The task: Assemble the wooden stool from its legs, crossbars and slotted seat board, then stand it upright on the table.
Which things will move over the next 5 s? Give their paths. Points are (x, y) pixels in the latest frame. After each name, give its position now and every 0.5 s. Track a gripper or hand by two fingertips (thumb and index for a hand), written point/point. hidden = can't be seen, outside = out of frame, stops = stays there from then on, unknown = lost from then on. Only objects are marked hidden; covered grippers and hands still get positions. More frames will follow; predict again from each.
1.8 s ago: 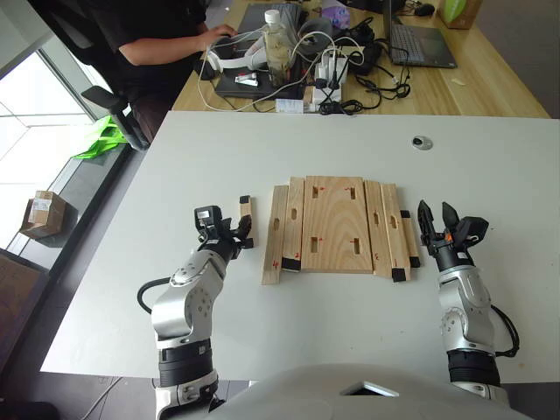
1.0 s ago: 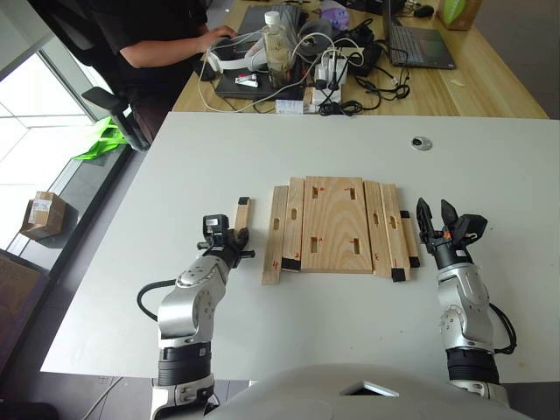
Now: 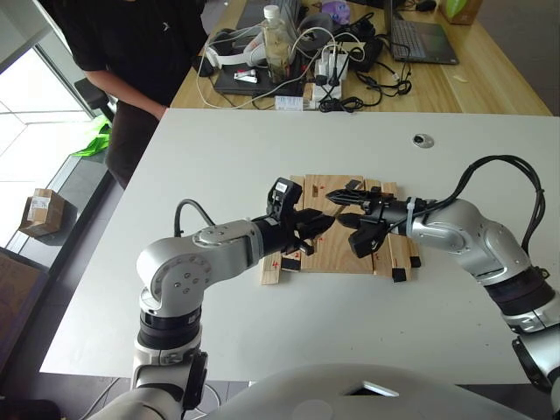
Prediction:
short wooden crossbar with black ends: (336, 212) (336, 211) (332, 198) (326, 185) (406, 167) (407, 198) (411, 193) (416, 191) (425, 198) (426, 199) (416, 190)
short wooden crossbar with black ends: (410, 238) (410, 238) (410, 238) (410, 238) (410, 238) (410, 238) (413, 238) (417, 237) (423, 238) (428, 238) (430, 237)
wooden leg with black tip, marked 1: (396, 231) (396, 231) (396, 231) (396, 231) (396, 231) (396, 231) (398, 228) (401, 226) (407, 225) (409, 223) (404, 219)
left gripper: (327, 213)/(335, 219) (326, 212)/(334, 217) (295, 160)/(318, 163) (300, 123)/(335, 125) (166, 86)/(209, 81) (203, 162)/(236, 157) (198, 167)/(230, 162) (194, 172)/(225, 167) (191, 175)/(222, 169) (192, 173)/(224, 166) (200, 164)/(231, 158)
right gripper: (326, 195)/(336, 217) (327, 207)/(333, 214) (323, 198)/(331, 196) (317, 190)/(327, 181) (400, 167)/(409, 168) (403, 199)/(409, 194) (409, 192)/(414, 187) (415, 188)/(421, 183) (423, 196)/(429, 186) (423, 199)/(428, 187) (408, 194)/(415, 184)
hand on the left: (168, 109)/(169, 120) (165, 112)/(166, 123) outside outside outside outside outside (168, 109)/(168, 118) (169, 110)/(169, 119) (168, 112)/(168, 123) (164, 118)/(163, 130)

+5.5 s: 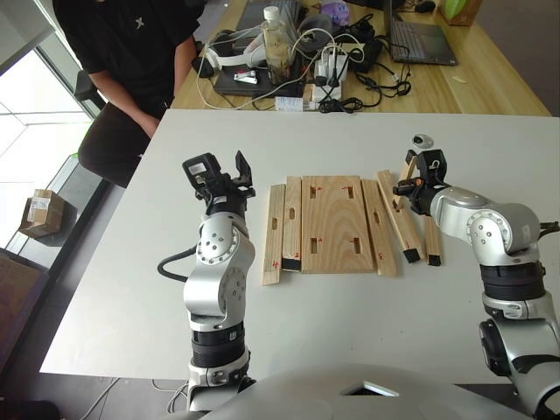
short wooden crossbar with black ends: (405, 180) (416, 182) (426, 185) (434, 193) (434, 194) (433, 195) (445, 216) (466, 251) stops
short wooden crossbar with black ends: (431, 237) (437, 238) (442, 239) (445, 240) (445, 239) (446, 238) (447, 237) stops
wooden leg with black tip, marked 1: (400, 215) (409, 218) (417, 222) (422, 230) (424, 230) (426, 230) (430, 244) (435, 267) (435, 267) (435, 267) (440, 267)
left gripper: (208, 156)/(239, 150) (205, 154)/(237, 148) (203, 152)/(236, 147) (204, 150)/(236, 145) (203, 147)/(235, 142) (202, 145)/(234, 139) (200, 144)/(232, 138) (197, 144)/(229, 138) (194, 149)/(225, 142) (190, 153)/(221, 145) (193, 153)/(224, 145)
right gripper: (393, 190)/(401, 181) (406, 190)/(416, 185) (417, 195)/(429, 193) (417, 201)/(428, 198) (415, 131)/(427, 127) (414, 61)/(425, 57) (421, 50)/(437, 47) (435, 80)/(458, 76) (429, 132)/(445, 128) (424, 184)/(432, 180) (422, 227)/(426, 223)
hand on the left: (159, 123)/(157, 137) (150, 142)/(146, 158) (141, 160)/(136, 176) (131, 168)/(132, 182) outside outside outside outside outside (49, 273)/(54, 283) (95, 216)/(96, 227)
hand on the right: outside outside (152, 128)/(157, 137) outside outside outside outside outside outside (63, 228)/(74, 239) (103, 190)/(109, 201)

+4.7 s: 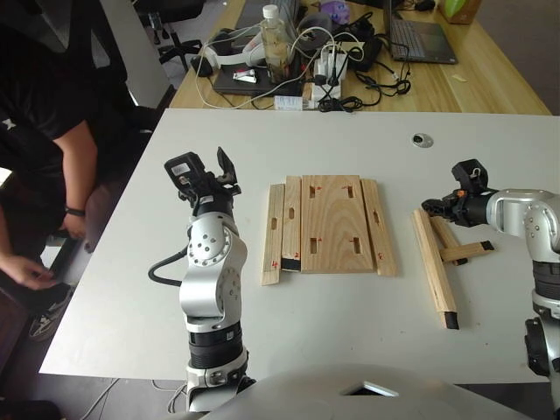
short wooden crossbar with black ends: (466, 251) (472, 253) hidden hidden hidden hidden hidden hidden (224, 67) (258, 9) (298, 7)
short wooden crossbar with black ends: (447, 236) (453, 236) (444, 222) (444, 222) (444, 222) (444, 222) (444, 222) (444, 222) (444, 222) hidden hidden
wooden leg with black tip, marked 1: (435, 267) (443, 267) (445, 255) (398, 132) (360, 82) (343, 89) (344, 106) (322, 99) (253, 68) (259, 41) (294, 36)
left gripper: (189, 155)/(220, 146) (196, 152)/(227, 144) (198, 149)/(228, 141) (258, 107)/(286, 101) (318, 116)/(342, 115) (351, 149)/(368, 155) (348, 172)/(362, 178) (326, 164)/(341, 168) (242, 119)/(258, 114) (208, 42)/(202, 29) (237, 33)/(234, 18)
right gripper: (422, 205)/(427, 201) (422, 242)/(426, 237) (417, 229)/(423, 224) (384, 92)/(394, 90) (354, 15)/(368, 15) (335, 7)/(351, 9) (337, 40)/(351, 43) (354, 47)/(367, 46) (396, 46)/(403, 34) (340, 62)/(348, 54) (341, 27)/(351, 20)
hand on the left: (49, 273)/(54, 283) (125, 178)/(124, 190) (141, 157)/(140, 168) (138, 140)/(139, 152) (144, 129)/(144, 143) (156, 120)/(152, 135) (165, 109)/(160, 123) (171, 98)/(167, 111) (178, 82)/(176, 93) outside outside
hand on the right: (63, 228)/(74, 239) (130, 165)/(132, 175) outside (133, 128)/(136, 143) (140, 125)/(143, 138) (155, 113)/(156, 124) (167, 100)/(166, 111) (172, 93)/(172, 103) outside outside outside

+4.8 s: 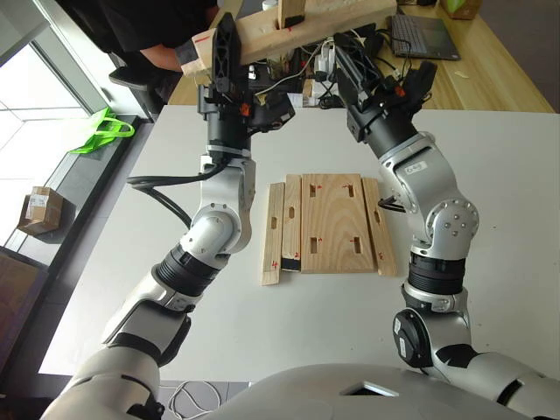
short wooden crossbar with black ends: (292, 4) (306, 10) (306, 12) (335, 13) (365, 14) (387, 121) (400, 193) (394, 192) (368, 194) stops
wooden leg with black tip, marked 1: (289, 33) (303, 40) (304, 43) (334, 44) (364, 45) (397, 145) (420, 211) (425, 200) (409, 183) stops
wooden leg marked 3: (379, 228) (379, 228) (379, 228) (379, 228) (379, 228) (379, 228) (379, 228) (383, 226) (390, 223) stops
slotted wooden seat board: (335, 224) (335, 224) (335, 224) (335, 224) (335, 224) (335, 224) (336, 224) (337, 221) (339, 213) (337, 211) (335, 209)
left gripper: (229, 28)/(227, 12) (248, 40)/(245, 27) (248, 44)/(246, 31) (260, 69)/(244, 52) (271, 93)/(243, 74) (217, 158)/(218, 148) (212, 218)/(234, 220) (244, 230)/(265, 235) (199, 181)/(228, 182) (180, 162)/(211, 162) (170, 153)/(203, 151)
right gripper: (334, 45)/(341, 33) (351, 0)/(365, 0) (362, 0)/(373, 0) (389, 6)/(400, 8) (416, 12)/(427, 15) (432, 116)/(441, 118) (443, 183)/(452, 184) (442, 172)/(452, 174) (411, 158)/(428, 157) (426, 122)/(445, 122) (453, 80)/(473, 81)

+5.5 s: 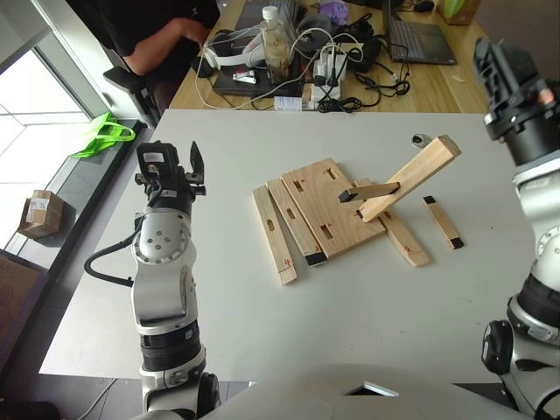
short wooden crossbar with black ends: (369, 192) (353, 198) (342, 194) stops
wooden leg with black tip, marked 1: (409, 179) (398, 185) (388, 186) stops
wooden leg with black tip, marked 2: (296, 221) (292, 224) (287, 223) (287, 223) (287, 223) (287, 223) (287, 223) (287, 223) (287, 223) (287, 223) (285, 228)
wooden leg marked 4: (275, 234) (275, 235) (271, 235) (271, 235) (271, 235) (271, 235) (271, 235) (265, 233) (260, 230) stops
left gripper: (160, 144)/(194, 141) (172, 143)/(207, 142) (175, 142)/(208, 141) (189, 142)/(221, 143) (196, 154)/(224, 155) (230, 200)/(254, 206) (257, 233)/(276, 244) (251, 235)/(267, 246) (242, 219)/(260, 227) (265, 208)/(285, 217) (281, 230)/(294, 243)
right gripper: (479, 39)/(501, 41) (383, 107)/(406, 95) (406, 33)/(420, 31) (361, 65)/(374, 59) (441, 63)/(454, 62) (450, 139)/(464, 140) (401, 224)/(413, 218) (384, 247)/(395, 238) (397, 232)/(411, 226) (403, 226)/(421, 220) (401, 225)/(422, 220)
hand on the left: (208, 32)/(204, 46) outside outside outside (219, 3)/(221, 12) (222, 3)/(225, 12) (212, 16)/(217, 25) outside outside outside outside

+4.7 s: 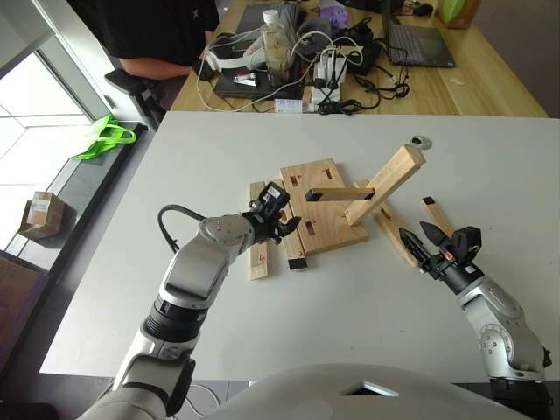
wooden leg with black tip, marked 2: (287, 223) (277, 226) (265, 224) (265, 224) (263, 224) (259, 221) (258, 209) (259, 191) hidden (284, 13) (267, 4)
wooden leg marked 4: (259, 230) (253, 230) (244, 229) (242, 230) (237, 230) (221, 232) (214, 233) stops
left gripper: (282, 207)/(301, 218) (271, 224)/(287, 234) (256, 218)/(275, 224) (254, 226)/(275, 233) (252, 233)/(272, 240) (245, 235)/(264, 241) (242, 222)/(260, 228) (242, 204)/(261, 209) outside outside outside
right gripper: (400, 228)/(420, 221) (402, 225)/(423, 219) (404, 224)/(425, 220) (405, 225)/(427, 222) (407, 224)/(429, 223) (413, 218)/(434, 221) (437, 199)/(458, 207) (463, 180)/(485, 191) outside (378, 0)/(404, 0) (331, 54)/(338, 21)
hand on the left: outside outside outside outside outside (186, 81)/(185, 90) (181, 86)/(178, 98) (178, 89)/(175, 102) outside (173, 86)/(172, 95) outside

